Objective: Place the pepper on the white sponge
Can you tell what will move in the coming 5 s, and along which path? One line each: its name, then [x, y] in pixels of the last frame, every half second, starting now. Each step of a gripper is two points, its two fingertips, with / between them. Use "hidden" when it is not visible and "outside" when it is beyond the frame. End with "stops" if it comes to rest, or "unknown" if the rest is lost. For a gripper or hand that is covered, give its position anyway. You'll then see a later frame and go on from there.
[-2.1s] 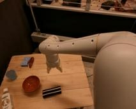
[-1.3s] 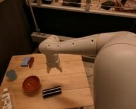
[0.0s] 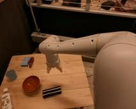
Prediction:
robot's right gripper: [48, 72]/[61, 70] [48, 72]/[61, 70] [42, 66]/[55, 64] [34, 56]/[47, 55] [27, 49]/[40, 47] [23, 48]/[37, 47] [22, 51]/[35, 49] [21, 54]/[33, 52] [20, 57]/[32, 55] [20, 59]/[31, 58] [20, 59]/[31, 58]

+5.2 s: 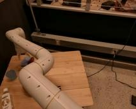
robot's right gripper: [20, 59]/[31, 58] [20, 59]/[31, 58] [24, 59]/[35, 58] [25, 62]/[35, 61] [27, 61]/[37, 61] [27, 60]/[37, 61] [27, 61]/[37, 61] [28, 61]/[39, 62] [28, 61]/[38, 62] [28, 61]/[39, 61] [27, 62]/[37, 61]

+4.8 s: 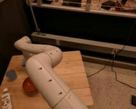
dark red pepper: hidden [31, 62] [31, 62] [31, 62] [31, 62] [31, 62] [31, 62] [32, 61] [32, 59] [29, 59] [26, 59]
robot's right gripper: [27, 62]/[37, 61] [28, 61]/[38, 60] [28, 59]/[38, 58] [29, 59]/[39, 59] [29, 60]/[39, 60] [30, 61]/[36, 61] [32, 61]/[33, 61] [33, 60]/[34, 60] [33, 58]/[33, 58] [30, 56]/[31, 56] [27, 57]/[28, 57]

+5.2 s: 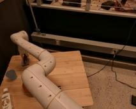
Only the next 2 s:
robot's right gripper: [26, 57]/[27, 57] [25, 58]/[26, 58] [21, 59]/[30, 58] [19, 59]/[32, 58] [19, 57]/[32, 56]

